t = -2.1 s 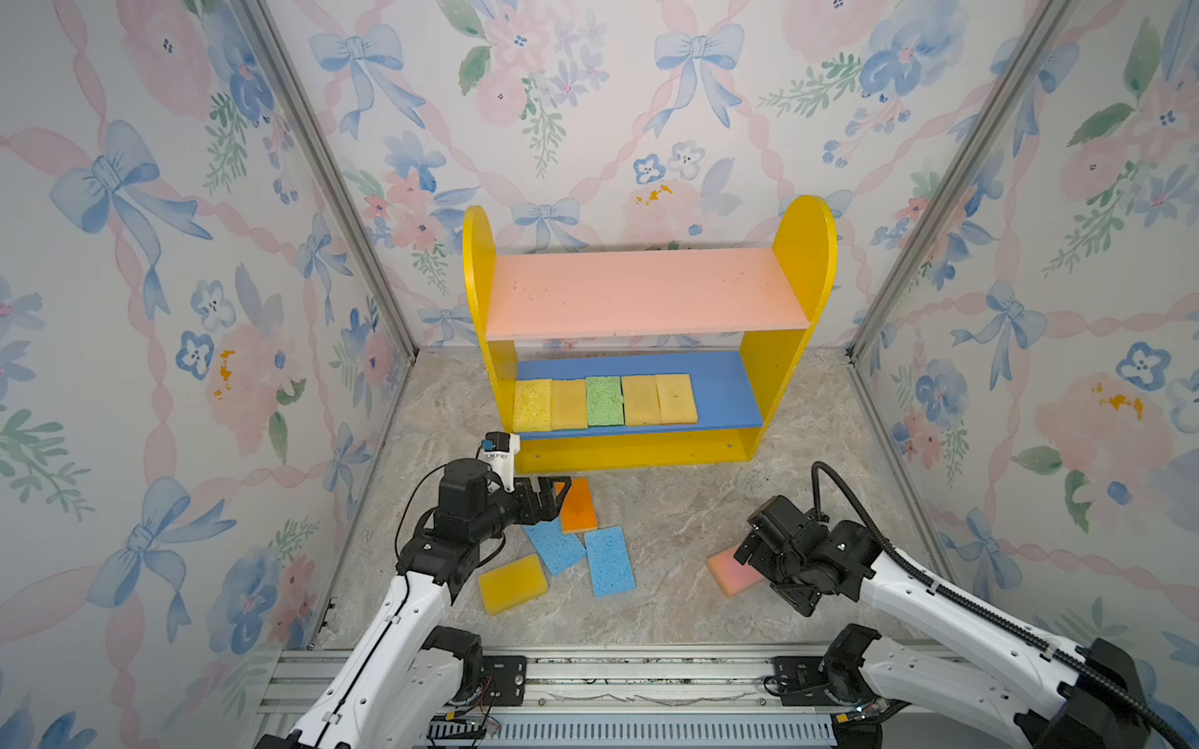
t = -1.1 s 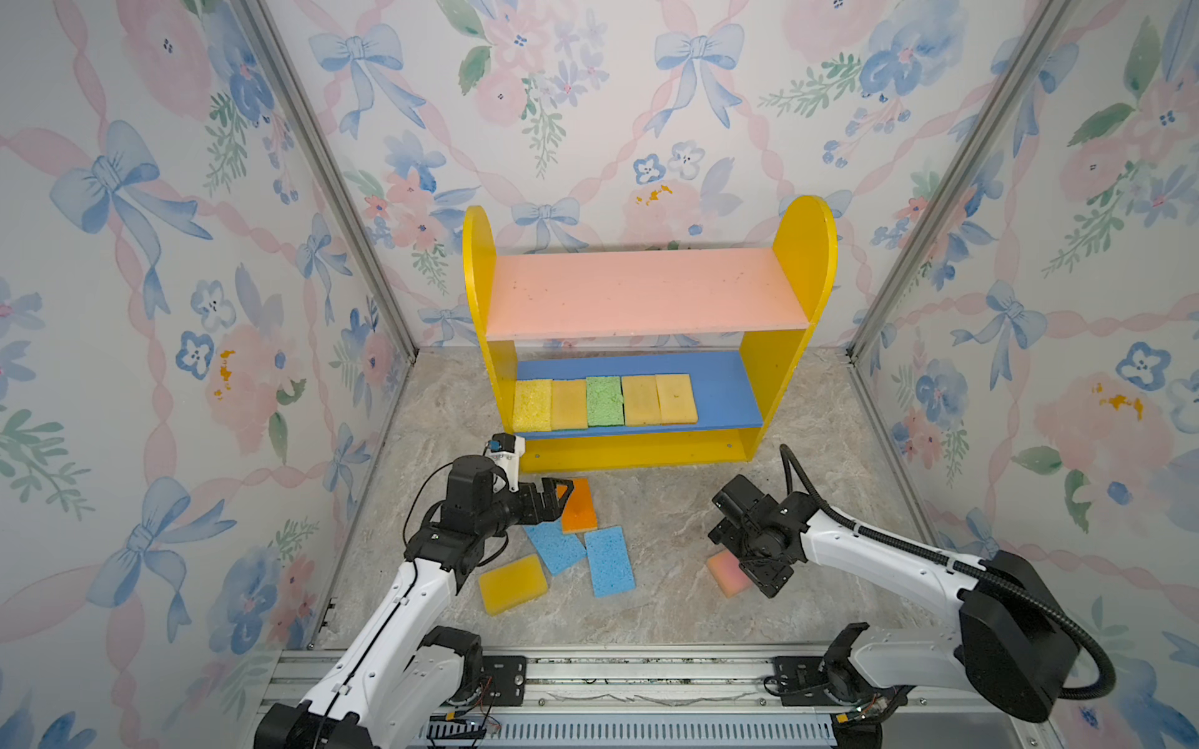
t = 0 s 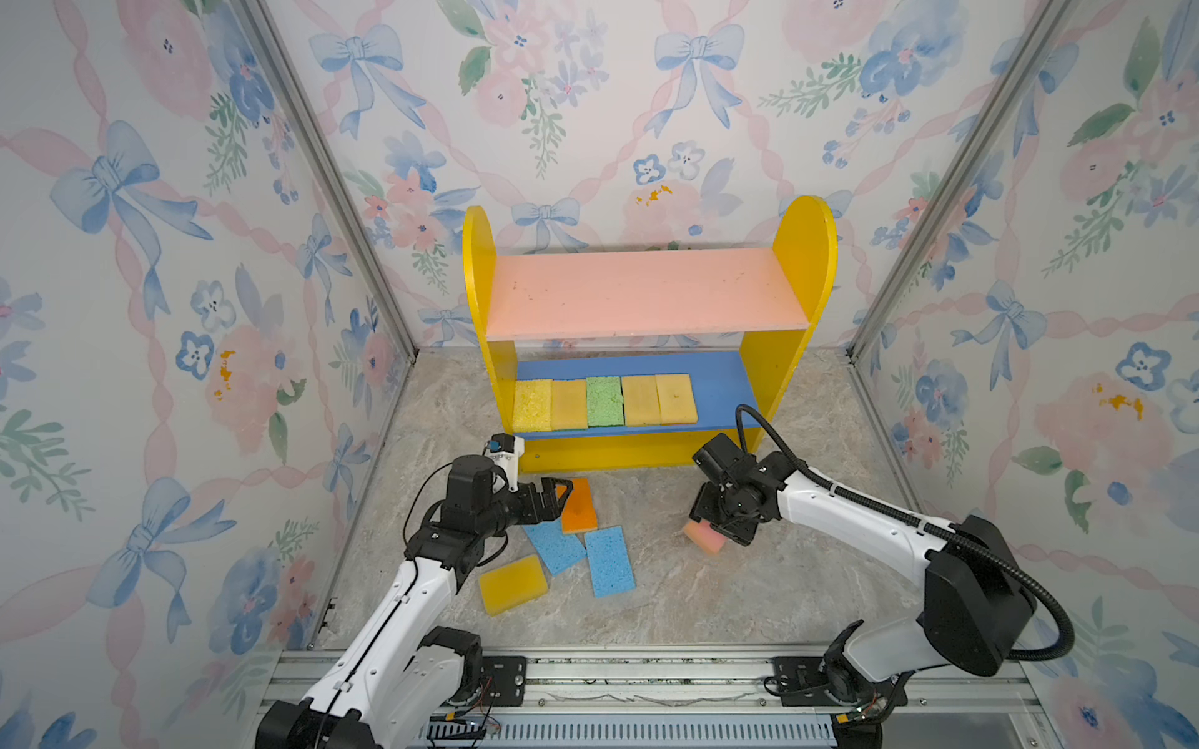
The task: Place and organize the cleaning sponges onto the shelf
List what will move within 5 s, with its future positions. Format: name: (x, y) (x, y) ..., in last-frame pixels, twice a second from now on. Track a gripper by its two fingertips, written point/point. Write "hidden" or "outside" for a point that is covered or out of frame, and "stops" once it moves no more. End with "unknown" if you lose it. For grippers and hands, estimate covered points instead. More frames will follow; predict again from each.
pink sponge: (706, 534) (659, 509) (643, 500) (641, 500) (632, 491) (623, 463) (614, 438) (614, 435) (606, 402) (556, 313) (529, 295)
robot's left gripper: (532, 488)/(571, 485) (557, 485)/(585, 474) (597, 485)/(622, 474) (632, 479)/(645, 475) (630, 473)/(637, 470) (603, 422)/(607, 419) (608, 417)/(610, 414) (608, 417)/(610, 412) (532, 420)/(544, 413) (521, 458)/(545, 448) (527, 466)/(553, 459)
robot's right gripper: (696, 517)/(726, 532) (641, 508)/(664, 502) (629, 510)/(648, 499) (628, 510)/(648, 497) (633, 508)/(664, 485) (650, 473)/(664, 470) (636, 460)/(641, 463) (634, 456)/(636, 458) (634, 421)/(638, 422) (577, 330)/(584, 334) (539, 295)/(552, 308)

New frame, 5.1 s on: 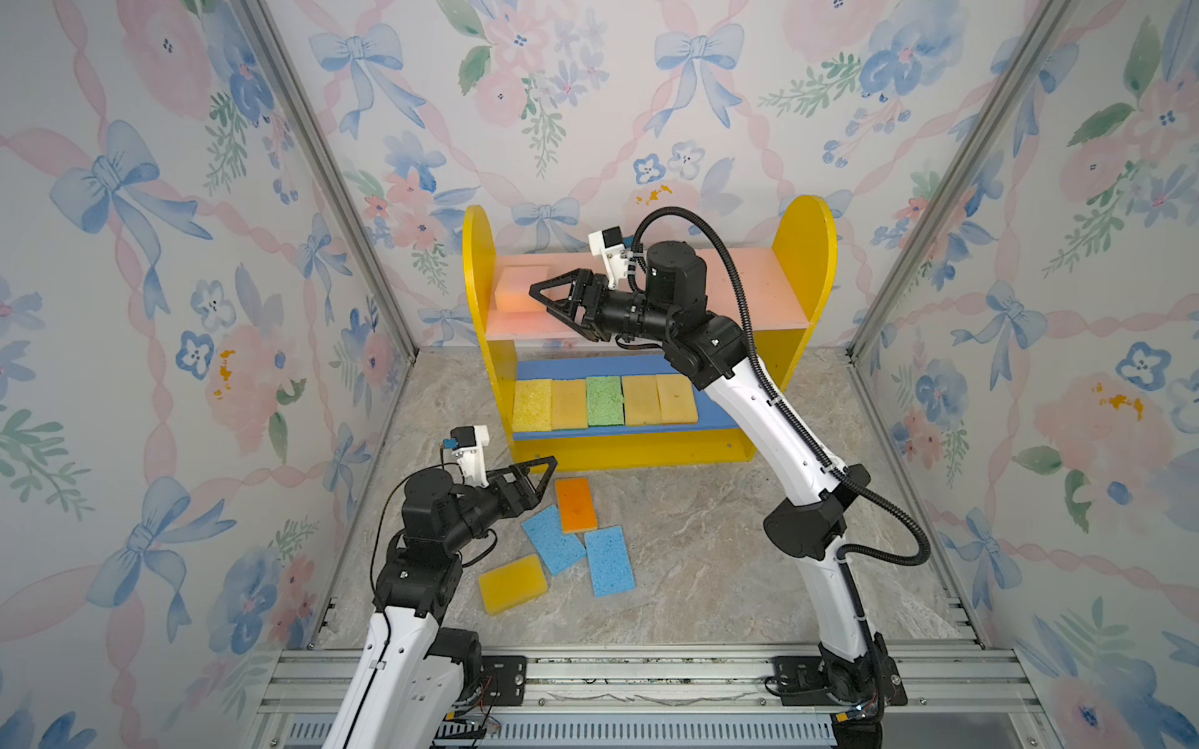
robot's left gripper: (527, 468)/(554, 461) (529, 454)/(556, 448) (599, 312)/(634, 312) (651, 248)/(690, 241) (608, 255)/(653, 246) (567, 256)/(616, 245) (569, 253)/(620, 243) (614, 273)/(666, 271) (542, 447)/(589, 452) (503, 489)/(546, 473) (500, 495)/(540, 477)
robot's right gripper: (533, 290)/(550, 306) (556, 307)/(582, 320) (673, 395)/(700, 409) (700, 419)/(724, 433) (709, 422)/(731, 437) (710, 420)/(732, 436) (708, 420)/(729, 436) (685, 445)/(712, 456) (621, 555)/(663, 548) (587, 582)/(630, 562) (590, 587)/(634, 564)

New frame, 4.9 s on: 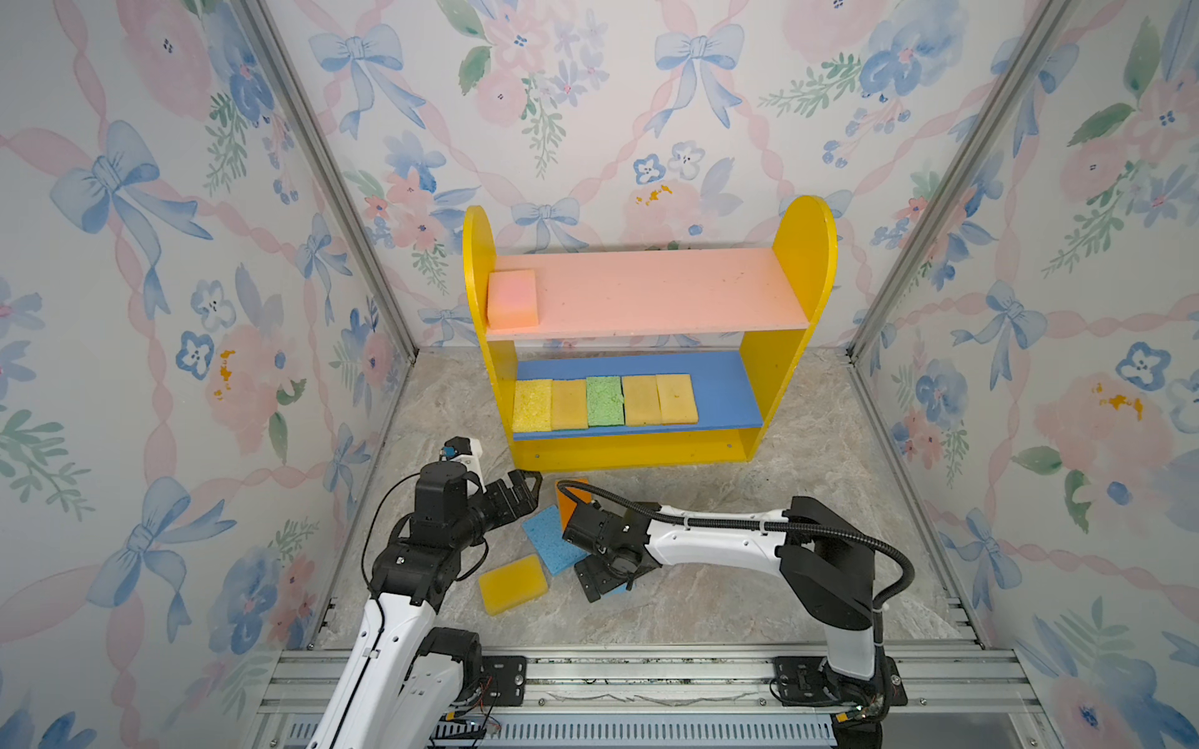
blue sponge: (609, 560) hidden hidden (616, 511) (616, 506) (614, 484) (610, 455) (607, 447) (608, 428) (596, 354) (568, 295)
robot's left gripper: (499, 494)/(540, 476) (503, 499)/(543, 482) (542, 516)/(569, 498) (587, 515)/(605, 502) (603, 506)/(604, 505) (582, 467)/(583, 466) (586, 426)/(587, 426) (586, 430)/(587, 430) (577, 433)/(581, 427) (518, 430)/(548, 426) (505, 464)/(546, 462)
robot's right gripper: (590, 586)/(632, 563) (605, 581)/(635, 565) (623, 557)/(654, 543) (615, 548)/(645, 531) (610, 548)/(646, 526) (652, 494)/(686, 485) (643, 490)/(655, 485) (630, 476)/(635, 475) (628, 469)/(629, 469) (627, 379)/(628, 379) (579, 317)/(581, 318)

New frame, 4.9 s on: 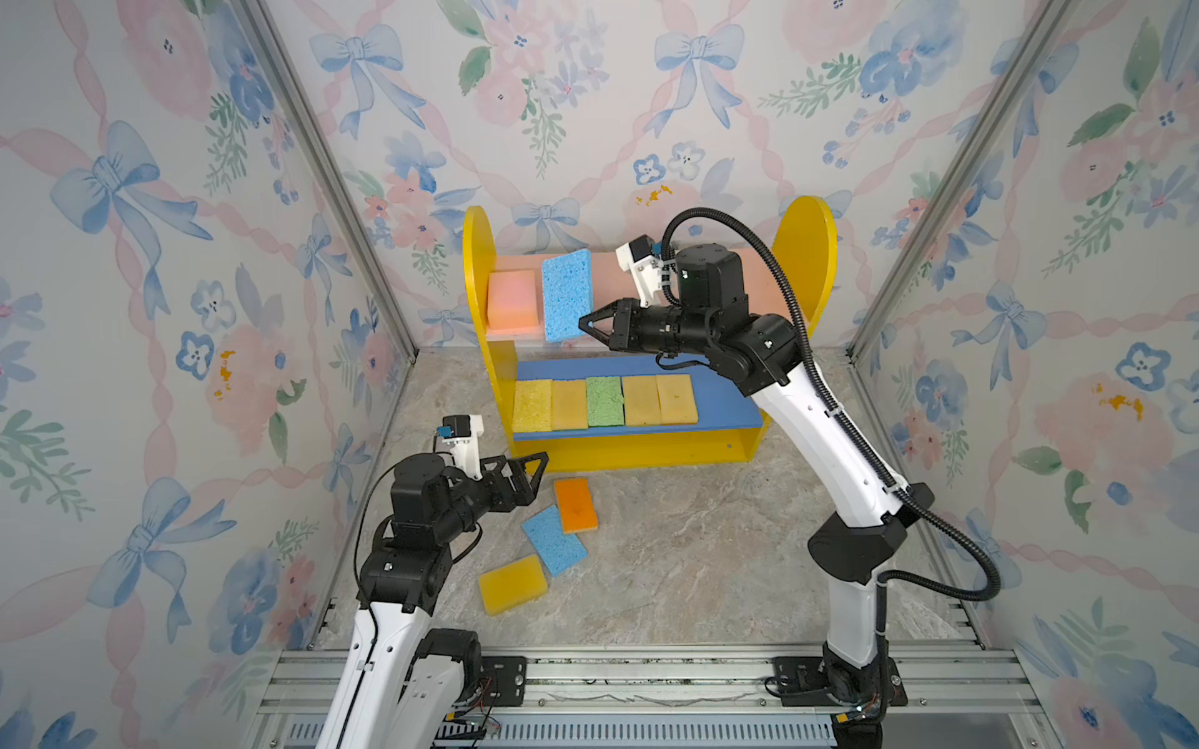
blue sponge: (566, 296) (579, 292) (590, 296) (590, 296) (590, 296) hidden hidden hidden hidden hidden (562, 296)
robot's left gripper: (505, 459)/(545, 456) (506, 472)/(547, 469) (506, 473)/(547, 469) (505, 447)/(546, 447) (595, 316)/(641, 331) (679, 254)/(726, 256) (662, 256)/(708, 253) (635, 255)/(682, 250) (619, 255)/(665, 249) (657, 243)/(703, 243) (592, 386)/(636, 401)
robot's right gripper: (582, 321)/(584, 322) (579, 303)/(596, 312) (597, 298)/(627, 308) (584, 290)/(612, 300) (708, 350)/(737, 358) (728, 427)/(759, 432) (732, 438)/(762, 444) (732, 436)/(761, 442) (731, 435)/(759, 443) (725, 439)/(754, 446) (690, 470)/(724, 475)

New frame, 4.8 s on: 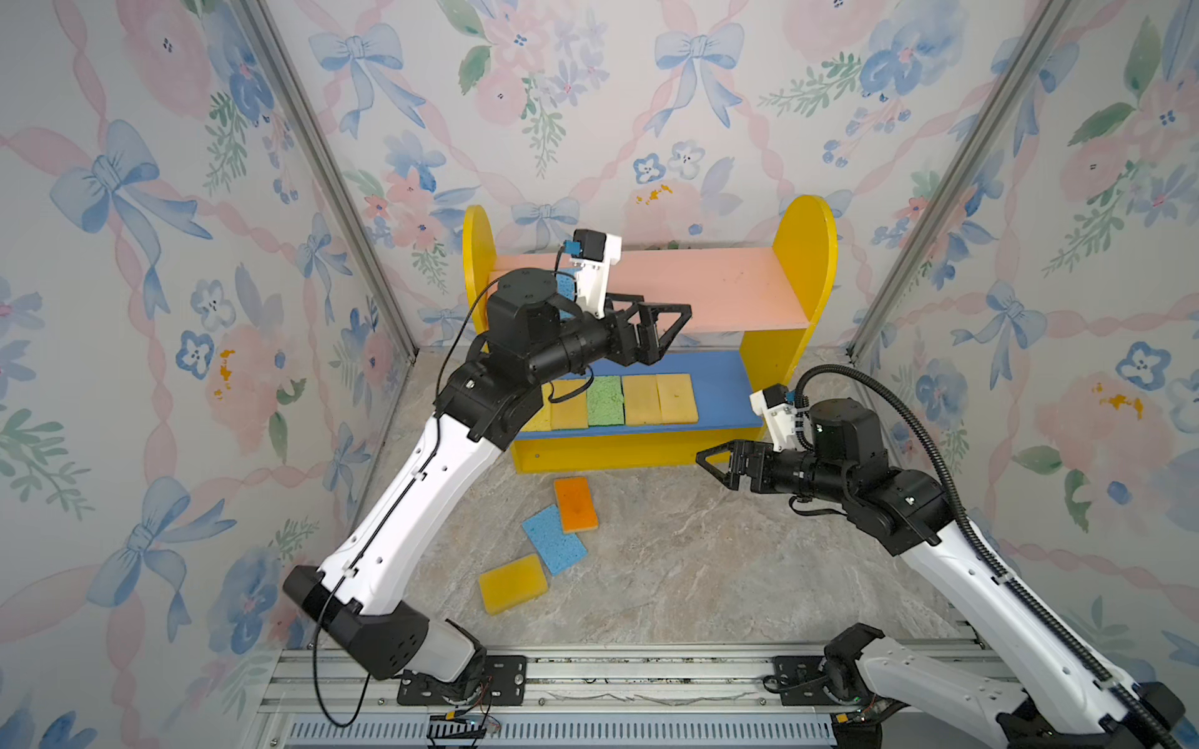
orange sponge: (575, 504) (575, 504) (575, 504) (575, 504) (575, 504) (620, 506) (644, 509) (644, 511) (644, 512) (645, 510) (650, 495)
robot's left gripper: (643, 301)/(689, 311) (546, 498)/(589, 494) (498, 504)/(541, 486) (494, 504)/(536, 484) (497, 504)/(539, 485) (534, 511)/(566, 494) (610, 527)/(636, 516) (627, 519)/(638, 513) (633, 516)/(637, 513) (630, 513)/(634, 511) (634, 487)/(636, 486)
robot's right gripper: (698, 457)/(730, 460) (635, 508)/(672, 507) (565, 526)/(607, 515) (555, 527)/(597, 515) (562, 528)/(594, 518) (609, 537)/(642, 526) (636, 541)/(669, 529) (636, 543)/(668, 529) (635, 544)/(669, 529) (661, 523)/(699, 515) (681, 506)/(694, 511)

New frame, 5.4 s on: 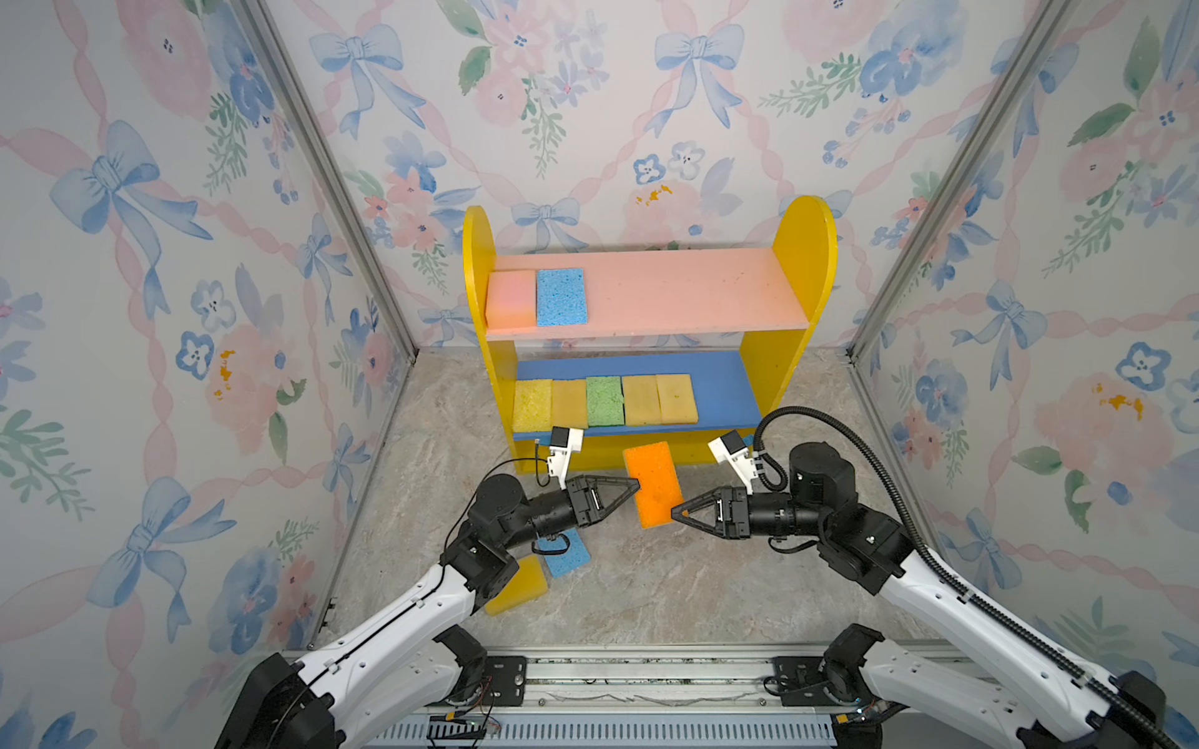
orange sponge: (654, 483) (659, 460) (667, 422) (646, 318) (613, 286) (616, 298) hidden hidden hidden (613, 297) (605, 296)
robot's left gripper: (636, 486)/(638, 484) (636, 485)/(638, 484) (586, 468)/(595, 464) (562, 489)/(587, 487) (559, 494)/(588, 491) (558, 493)/(587, 491) (575, 418)/(604, 421) (691, 264)/(729, 264) (718, 254)/(755, 248) (686, 252)/(722, 241) (667, 247)/(703, 235)
robot's right gripper: (672, 514)/(679, 517) (671, 514)/(673, 515) (685, 467)/(687, 466) (658, 351)/(663, 352) (623, 311)/(628, 314) (632, 300)/(655, 313) (706, 364)/(734, 375) (719, 468)/(750, 477) (728, 473)/(760, 476) stops

